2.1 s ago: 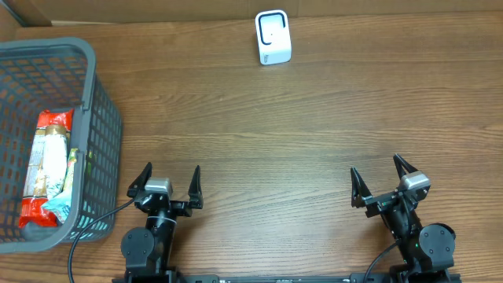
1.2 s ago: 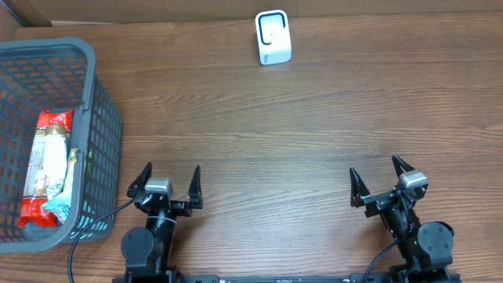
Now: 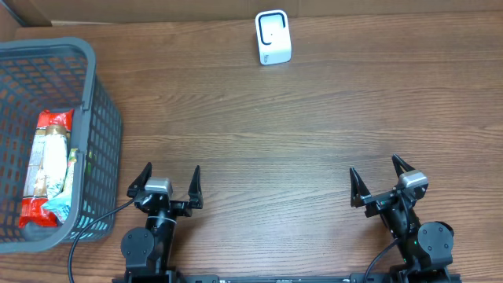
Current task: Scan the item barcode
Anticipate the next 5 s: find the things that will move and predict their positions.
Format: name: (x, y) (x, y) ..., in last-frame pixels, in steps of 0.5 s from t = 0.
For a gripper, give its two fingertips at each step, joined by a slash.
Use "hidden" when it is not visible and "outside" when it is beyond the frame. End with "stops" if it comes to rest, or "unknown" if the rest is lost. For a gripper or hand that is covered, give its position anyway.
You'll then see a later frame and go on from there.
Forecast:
robot's left gripper: (151, 165)/(193, 168) (151, 165)/(193, 168) (151, 165)/(193, 168) (156, 159)/(199, 167) (124, 142)/(180, 153) (122, 101)/(181, 117) (29, 167)/(69, 123) outside/(11, 170) (30, 215)/(48, 177) (52, 225)/(73, 188) (64, 226)/(79, 199)
robot's right gripper: (352, 169)/(392, 156) (364, 163)/(405, 157) (363, 163)/(404, 157) (360, 164)/(400, 156) (373, 171)/(420, 153) (358, 155)/(402, 135) (336, 149)/(371, 136) stops

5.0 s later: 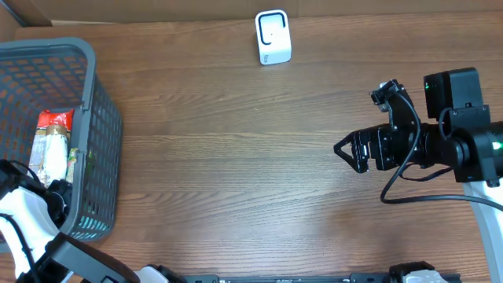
teal wipes packet: hidden hidden (33, 119) (161, 136) (215, 142) (248, 145) (250, 143) stops
robot's left gripper: (64, 226)/(79, 199) (72, 204)/(72, 203) (8, 116)/(9, 115) (152, 122)/(153, 121) (230, 143)/(235, 141) (197, 93)/(241, 81) (26, 135)/(68, 92) (32, 168)/(66, 135) (48, 176)/(84, 157) (69, 171)/(98, 160) (70, 173)/(100, 162)

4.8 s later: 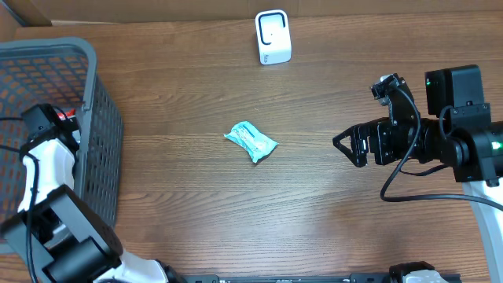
teal wipes packet: (251, 141) (251, 141) (251, 141) (251, 141) (253, 141) (249, 138) (249, 138) (249, 138) (260, 136) (277, 133) (284, 132)
green snack pouch: hidden hidden (24, 86) (127, 110) (237, 148) (229, 155) (229, 155) (229, 155) (239, 154) (256, 153) (262, 154)
white tube with gold cap: hidden hidden (72, 168) (72, 168) (72, 168) (72, 168) (72, 168) (42, 110) (99, 104) (216, 137) (240, 144)
robot's left gripper: (67, 169)/(99, 157) (80, 168)/(84, 166) (35, 118)/(39, 116) (151, 56)/(152, 56) (229, 134)/(230, 134) (52, 109)/(89, 72) (64, 183)/(96, 164) (83, 174)/(84, 173) (193, 101)/(193, 101) (220, 145)/(229, 142) (199, 107)/(223, 102)

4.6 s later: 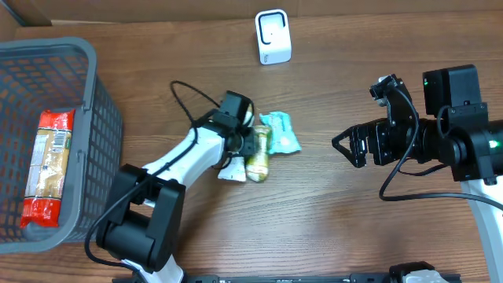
spaghetti pack with red ends: (48, 168) (48, 168) (48, 168) (48, 168) (48, 168) (51, 167) (58, 163) (66, 160) (97, 121) (129, 83) (207, 148)
robot's left gripper: (232, 147)/(249, 145) (175, 89)/(202, 81) (23, 140)/(47, 114) (28, 147)/(59, 128) (27, 146)/(69, 135) (14, 161)/(55, 148) (48, 160)/(58, 156) (66, 152)/(68, 151) outside (134, 75)/(137, 74) (207, 137)/(208, 137)

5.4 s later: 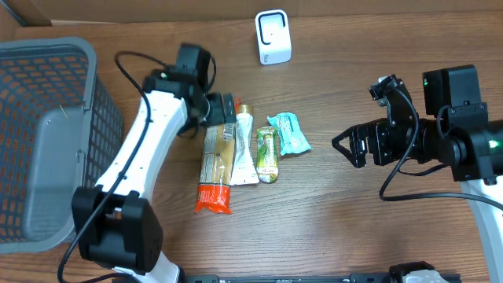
teal wipes packet: (289, 133) (289, 133) (289, 133) (289, 133) (289, 133) (289, 134) (293, 140) (288, 146) (295, 151) (309, 155) (315, 156)
robot's left gripper: (192, 127)/(229, 118) (169, 110)/(216, 100) (164, 125)/(212, 116) stops
robot's right gripper: (334, 144)/(369, 131) (334, 144)/(369, 131) (333, 137)/(368, 124) (318, 121)/(342, 117) (285, 132)/(308, 124) (279, 143)/(297, 136) (294, 140)/(295, 139) (284, 144)/(285, 144) (304, 159)/(304, 159) (325, 160)/(331, 162) (334, 142)/(350, 144)

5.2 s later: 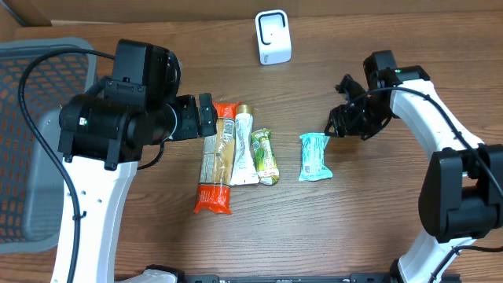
teal wipes packet: (315, 156) (315, 156) (316, 158) (322, 164) (323, 166) (322, 165) (324, 155) (336, 149) (334, 142) (326, 125) (344, 93)
robot's right gripper: (326, 134)/(343, 132) (310, 150)/(319, 147) (315, 156)/(324, 156) (314, 139)/(336, 139) (317, 150)/(335, 135) (326, 153)/(327, 153) (343, 140)/(343, 140) (341, 137)/(360, 144) (343, 146)/(344, 146) (333, 132)/(333, 132) (369, 87)/(369, 87)

